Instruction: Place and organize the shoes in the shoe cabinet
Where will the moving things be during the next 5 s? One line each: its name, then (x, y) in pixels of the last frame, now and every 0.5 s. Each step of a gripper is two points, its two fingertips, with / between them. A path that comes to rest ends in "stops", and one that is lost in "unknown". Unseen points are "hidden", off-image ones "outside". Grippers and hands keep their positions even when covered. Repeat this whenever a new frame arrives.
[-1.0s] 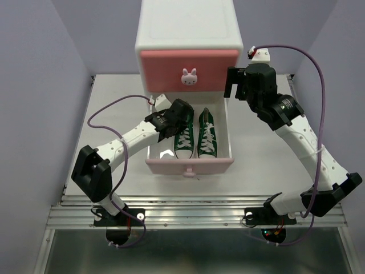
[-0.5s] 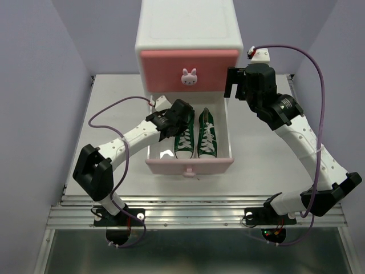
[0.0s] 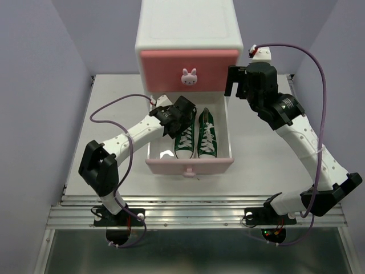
light pink drawer: (189, 136) (189, 136) (189, 136) (189, 136) (189, 136) (189, 136) (189, 136) (189, 136) (189, 135) (187, 131) (183, 120)
green sneaker: (185, 134) (185, 134) (185, 134) (185, 134) (185, 134) (185, 134) (185, 134) (185, 133) (185, 132) (184, 128) (181, 114)
green sneaker: (207, 135) (207, 135) (207, 135) (207, 135) (207, 135) (207, 135) (207, 135) (207, 135) (206, 134) (205, 131) (202, 116)
robot's left gripper: (177, 132)/(187, 125) (174, 118)/(191, 108) (159, 122)/(176, 110) (173, 133)/(193, 127) (194, 163)/(217, 164) (173, 191)/(194, 188) (174, 191)/(193, 185) (182, 181)/(199, 176) (180, 174)/(194, 169) (179, 170)/(191, 165) (172, 144)/(183, 138)
robot's right gripper: (229, 82)/(253, 83) (232, 67)/(258, 67) (226, 14)/(254, 14) (200, 25)/(225, 22) (204, 29)/(229, 27) (206, 32)/(231, 30) (208, 35)/(233, 32) (209, 37)/(234, 33) stops

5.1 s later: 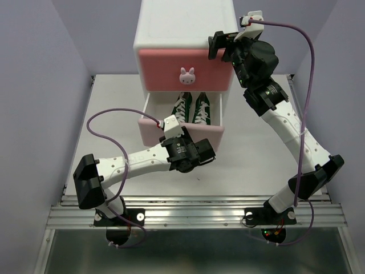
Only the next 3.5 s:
light pink drawer: (182, 118) (185, 112) (187, 106) stops
robot's left gripper: (173, 144)/(184, 139) (179, 125)/(189, 120) (181, 113)/(191, 108) (170, 110)/(189, 99) (125, 114)/(141, 97) (105, 110)/(120, 93) (98, 113)/(114, 97) unknown
robot's right gripper: (210, 38)/(235, 35) (210, 39)/(235, 35) (210, 38)/(235, 35) (210, 37)/(236, 35) (217, 35)/(243, 37) (260, 41)/(285, 51) (261, 80)/(284, 91) unknown

